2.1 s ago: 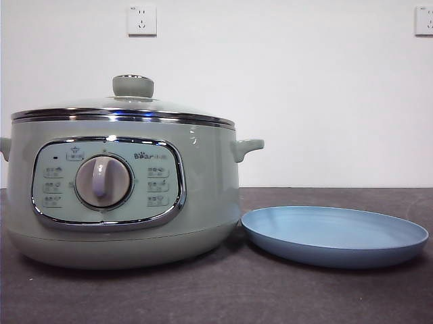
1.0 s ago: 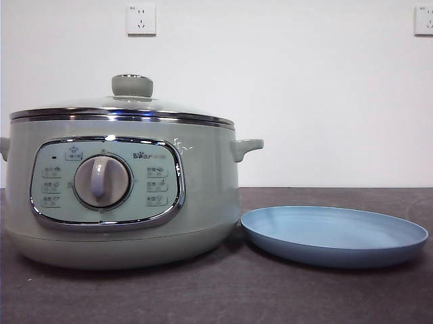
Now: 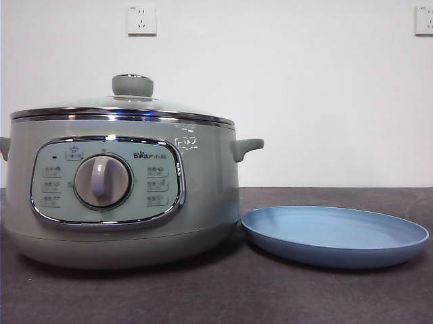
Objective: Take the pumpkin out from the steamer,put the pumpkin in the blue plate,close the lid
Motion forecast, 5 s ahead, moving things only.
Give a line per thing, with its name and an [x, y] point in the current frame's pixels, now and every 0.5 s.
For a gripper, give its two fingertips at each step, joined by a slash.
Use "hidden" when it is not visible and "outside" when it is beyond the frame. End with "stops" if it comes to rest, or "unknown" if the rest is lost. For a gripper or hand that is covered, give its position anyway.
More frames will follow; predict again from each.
left gripper: outside outside [60, 16]/[106, 5] [111, 65]/[157, 45] [120, 93]/[165, 85] [120, 95]/[156, 92] [120, 92]/[153, 92] outside outside outside outside
right gripper: outside outside [364, 0]/[413, 7] [362, 0]/[414, 11] [362, 0]/[414, 11] [362, 0]/[415, 12] [362, 0]/[415, 13] [321, 0]/[375, 17] [260, 1]/[315, 25] [162, 23]/[217, 62] [102, 139]/[160, 152]

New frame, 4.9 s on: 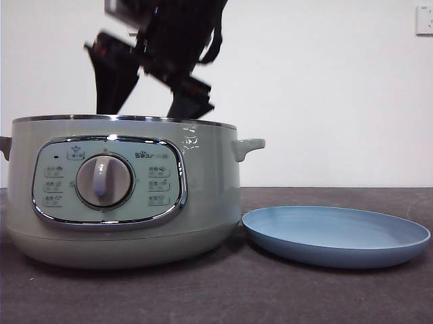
glass lid with knob: hidden hidden hidden hidden hidden hidden hidden [106, 63] [123, 99] [122, 107] [122, 108]
small orange pumpkin: hidden hidden [259, 16] [346, 48] [332, 186] [335, 218] stops
left gripper: outside outside outside outside outside outside outside [99, 42]/[134, 41] [118, 83]/[152, 82] [118, 93]/[151, 93] [103, 70]/[144, 65]
right gripper: [102, 132]/[161, 146] [122, 147]/[176, 156] [229, 6]/[283, 22] [314, 44]/[372, 49] [298, 187]/[356, 182] [300, 219]/[359, 214] [293, 123]/[358, 135] [327, 1]/[391, 28] [331, 3]/[396, 30] stops

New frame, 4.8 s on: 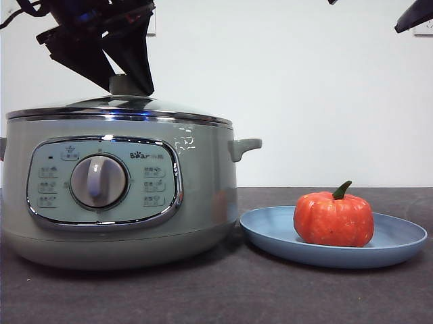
left gripper: [118, 94]/[151, 94] [78, 29]/[132, 15] [36, 6]/[89, 0] outside outside outside outside outside outside outside outside
right gripper: [332, 3]/[396, 30] [331, 3]/[396, 30] [323, 1]/[378, 13] [374, 31]/[396, 39] [404, 49]/[406, 55] stops

